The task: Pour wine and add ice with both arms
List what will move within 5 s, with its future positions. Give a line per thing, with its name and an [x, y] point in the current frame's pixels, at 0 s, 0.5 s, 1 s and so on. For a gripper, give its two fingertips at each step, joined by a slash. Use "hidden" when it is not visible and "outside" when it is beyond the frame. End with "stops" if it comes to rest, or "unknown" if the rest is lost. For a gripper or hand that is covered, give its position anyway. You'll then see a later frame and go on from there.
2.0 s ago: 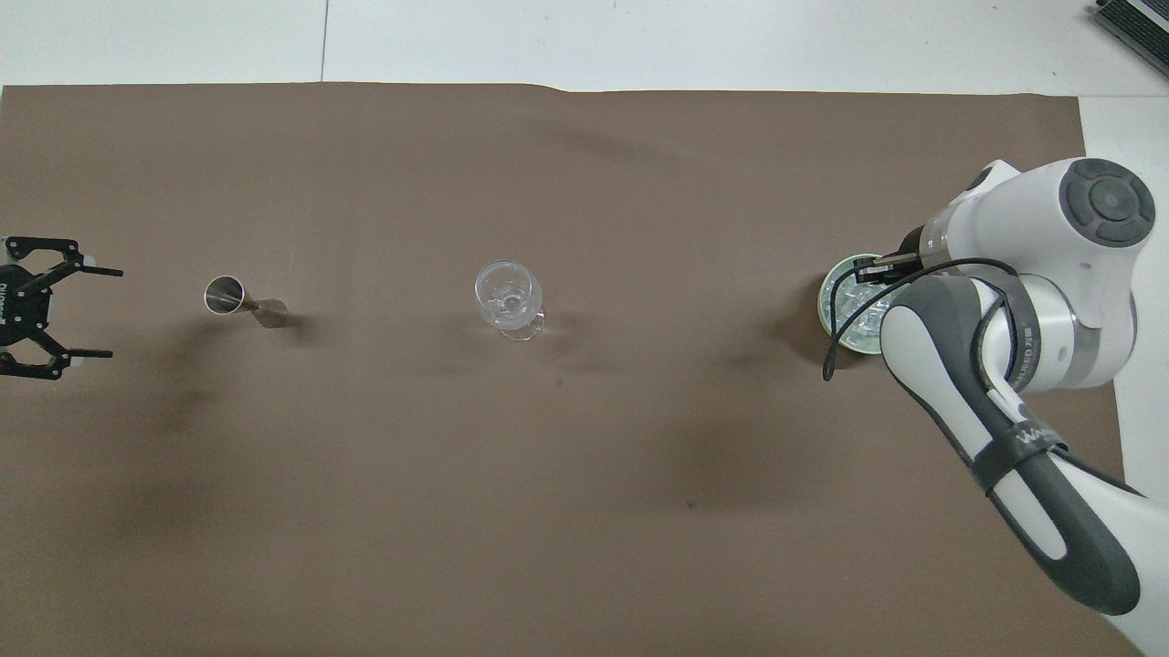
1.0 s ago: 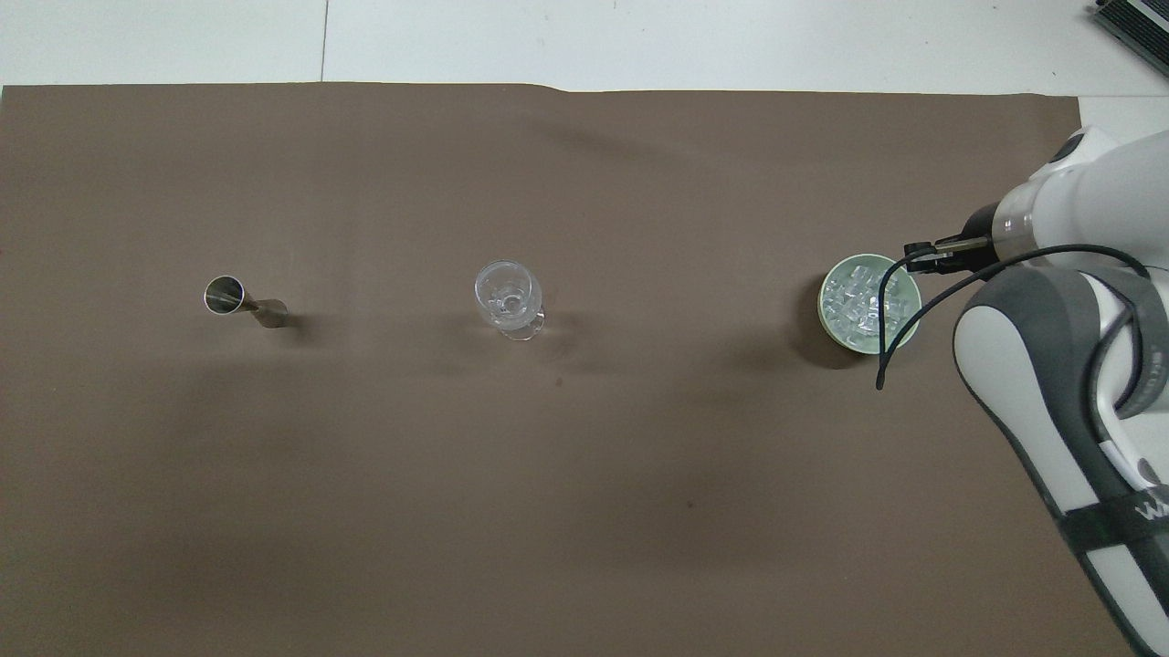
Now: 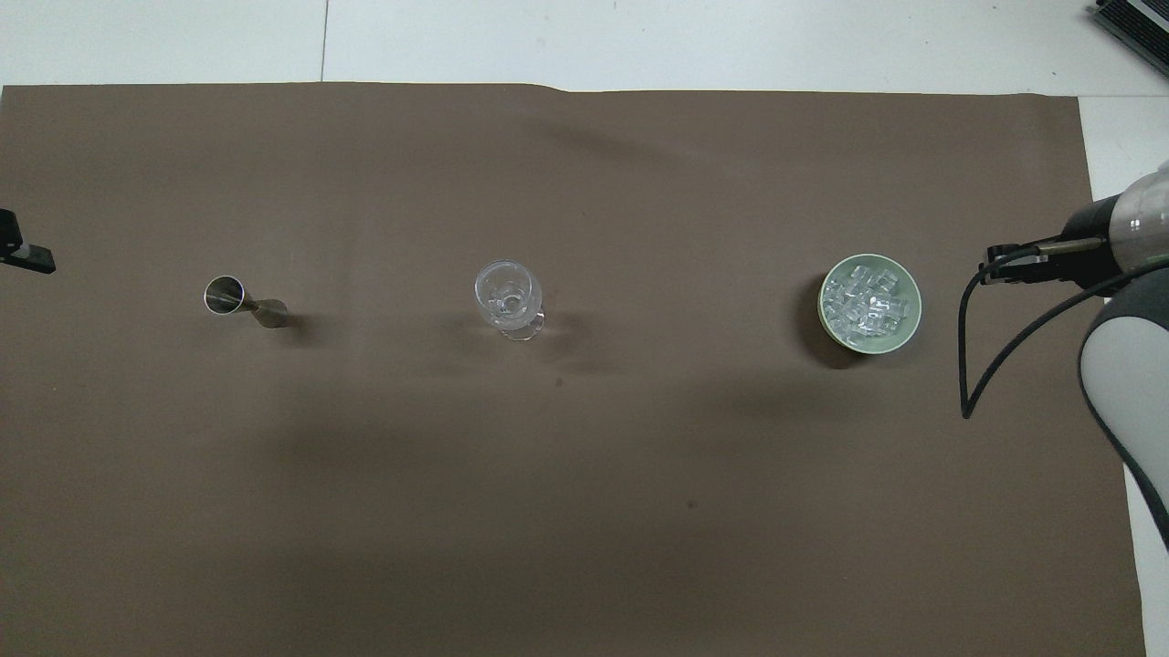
robot's left gripper: [37, 260]/outside [68, 289]/outside [85, 327]/outside [117, 340]/[8, 362] [111, 339]/[1, 361] [104, 341]/outside [103, 341]/outside [102, 346]/outside [92, 352]/outside stops
robot's right gripper: [1007, 272]/[984, 274] [989, 264]/[966, 266] [906, 265]/[882, 267] [801, 255]/[777, 257] [703, 265]/[680, 267] [633, 288]/[609, 289] [592, 287]/[569, 288] [558, 289]/[536, 290] [539, 289]/[517, 289] [522, 288]/[500, 289] [513, 292]/[491, 293]

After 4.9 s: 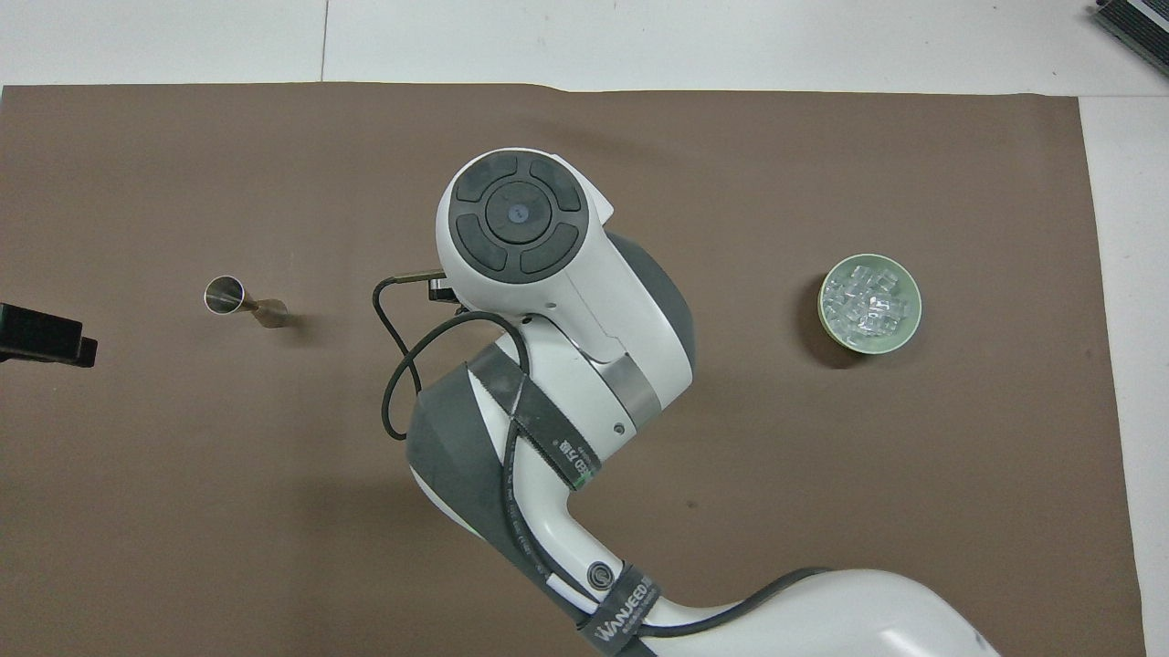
robot's right gripper: [512, 293]/[490, 294] [511, 287]/[490, 288] [513, 285]/[492, 286] [513, 284]/[492, 285] [513, 284]/[492, 285] [515, 284]/[492, 285] [523, 283]/[483, 285] [536, 282]/[471, 285] [552, 272]/[467, 276] [619, 266]/[530, 267] [681, 261]/[590, 257]

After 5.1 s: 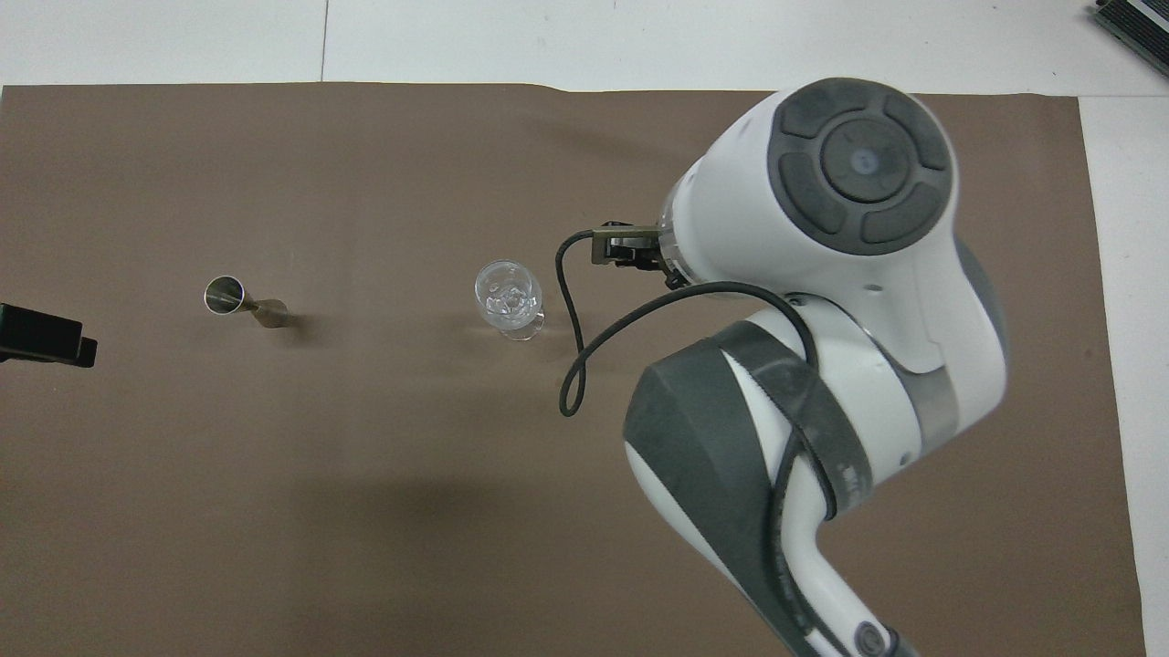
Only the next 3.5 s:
robot's right gripper: [706, 261]/[614, 256] [819, 281]/[724, 273] [915, 291]/[818, 279] [989, 292]/[891, 279] [1038, 292]/[940, 280] [1083, 306]/[977, 292] [1115, 342]/[1003, 326] [1128, 347]/[1017, 329]

